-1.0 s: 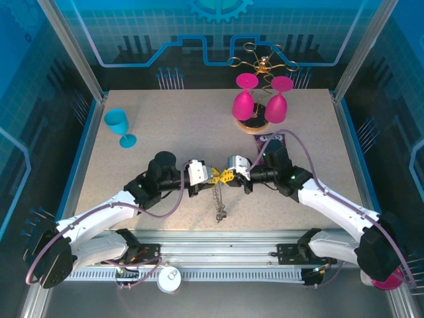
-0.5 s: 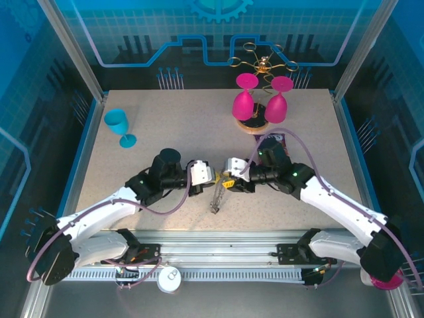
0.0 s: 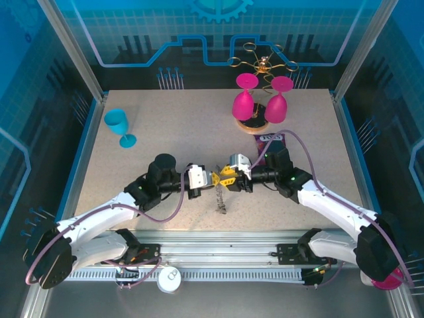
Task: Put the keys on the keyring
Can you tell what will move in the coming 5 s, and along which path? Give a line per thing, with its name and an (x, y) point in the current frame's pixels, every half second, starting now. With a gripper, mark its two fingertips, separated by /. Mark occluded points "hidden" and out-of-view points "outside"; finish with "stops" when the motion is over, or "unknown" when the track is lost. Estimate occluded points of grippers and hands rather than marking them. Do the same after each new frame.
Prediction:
large metal keyring with keys: (219, 187) (218, 190) (217, 189) (217, 189) (217, 188) (217, 188) (218, 187) (219, 187) (220, 187) (213, 187) (197, 186)
robot's left gripper: (219, 180)/(219, 180) (218, 177)/(219, 180) (219, 179)/(219, 179) (218, 178)/(218, 178) (219, 177)/(219, 177) (219, 176)/(219, 176) (219, 175)/(219, 176) (218, 176)/(218, 176) (218, 177)/(218, 177) (218, 170)/(219, 176) (170, 145)/(192, 165)
robot's right gripper: (221, 182)/(221, 175) (220, 179)/(220, 179) (220, 185)/(220, 176) (224, 185)/(225, 175) (221, 186)/(222, 176) (220, 180)/(220, 179) (223, 178)/(224, 178) (222, 183)/(222, 183) (221, 178)/(221, 177) (225, 175)/(225, 175) (205, 173)/(205, 172)

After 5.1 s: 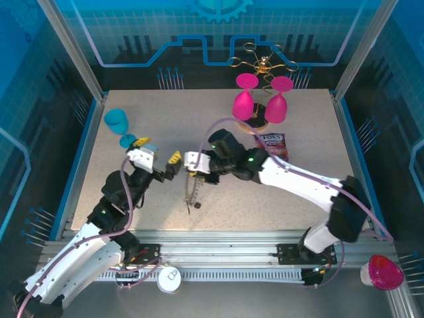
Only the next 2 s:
large metal keyring with keys: (193, 185) (201, 187) (209, 189) stops
robot's left gripper: (151, 139)/(177, 151) (118, 143)/(147, 140) (123, 160)/(150, 156) (126, 162)/(152, 160) (132, 156)/(155, 154)
robot's right gripper: (192, 172)/(192, 171) (193, 175)/(193, 174) (239, 185)/(239, 176) (268, 156)/(280, 148) (274, 156)/(288, 152)

